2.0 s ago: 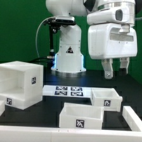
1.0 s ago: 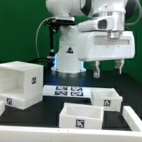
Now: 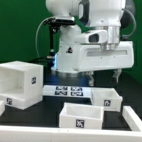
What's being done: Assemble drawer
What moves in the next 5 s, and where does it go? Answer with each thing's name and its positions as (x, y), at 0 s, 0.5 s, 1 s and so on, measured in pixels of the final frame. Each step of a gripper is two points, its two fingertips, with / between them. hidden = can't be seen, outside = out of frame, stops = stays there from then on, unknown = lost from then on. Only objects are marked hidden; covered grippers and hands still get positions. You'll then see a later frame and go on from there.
small white drawer tray: (106, 99) (106, 99) (106, 99) (105, 97) (110, 95) (110, 95) (109, 95) stops
gripper: (95, 85)/(113, 83) (85, 100)/(104, 97) (89, 100)/(100, 98) (96, 98)/(97, 98) (103, 95)/(104, 95) (101, 96)/(107, 94) (86, 83)/(103, 79) (84, 87)/(102, 82) (83, 89)/(104, 83) (60, 105)/(82, 99) (51, 119)/(73, 113)

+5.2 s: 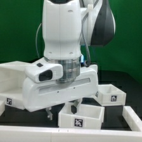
small white drawer tray: (81, 116) (80, 111) (79, 99) (78, 87) (73, 85) (69, 87) (72, 93) (72, 95) stops
gripper: (53, 119)/(71, 113) (62, 115)/(63, 115) (61, 97)/(62, 97) (64, 90)/(65, 90) (67, 87)/(68, 87) (59, 91)/(60, 90) (64, 96)/(64, 96) (62, 96)/(69, 91) (63, 84)/(73, 78) (60, 80)/(73, 75) (54, 82)/(72, 78)

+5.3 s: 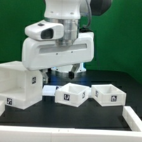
large white drawer housing: (20, 84) (20, 84) (20, 84) (20, 84) (20, 84) (20, 84) (20, 84) (20, 84) (17, 85) (16, 82) (19, 74)
gripper: (50, 82)/(70, 78) (49, 84)/(71, 80) (26, 90)/(49, 85) (24, 92)/(47, 87) (5, 88)/(28, 87) (15, 81)/(37, 83) (15, 81)/(36, 83) (17, 82)/(37, 84) (21, 83)/(34, 84) (27, 83)/(28, 83) (33, 72)/(35, 72)

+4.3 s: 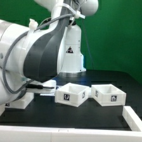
large white drawer housing: (15, 85) (18, 77) (19, 75) (22, 77) (32, 98) stops
gripper: (26, 83)/(29, 83) (29, 81)/(30, 82) (34, 64)/(36, 64) (36, 67)/(38, 67) (51, 63)/(52, 63) (44, 75)/(44, 75) (41, 73)/(61, 72) (40, 78)/(65, 76) (39, 104)/(65, 99) (76, 106)/(98, 104) (72, 107)/(94, 104)

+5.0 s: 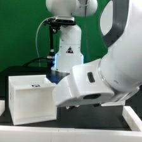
large white drawer housing: (32, 99) (32, 99) (32, 99) (25, 99) stops
gripper: (72, 107)/(94, 104) (72, 109)/(92, 107) (58, 94)/(81, 95) (38, 83)/(61, 85) (46, 83)/(69, 85) (41, 76)/(65, 81) (40, 65)/(64, 72) (35, 61)/(60, 68) (33, 61)/(59, 67) (24, 69)/(53, 75) (21, 89)/(48, 95)

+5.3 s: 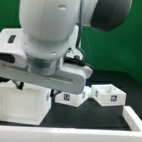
large white drawer housing: (25, 99) (25, 99) (26, 98) (29, 93) (29, 93) (29, 93) (29, 93) (29, 93) (29, 92) (30, 90) (31, 90)
gripper: (22, 88)/(49, 94) (22, 95)/(49, 101) (25, 93)/(49, 99) (29, 79)/(52, 86) (32, 77)/(54, 84) (39, 73)/(63, 77) (33, 76)/(58, 80) (32, 84)/(56, 89) (32, 90)/(55, 95) (35, 86)/(56, 90) (42, 88)/(49, 89)

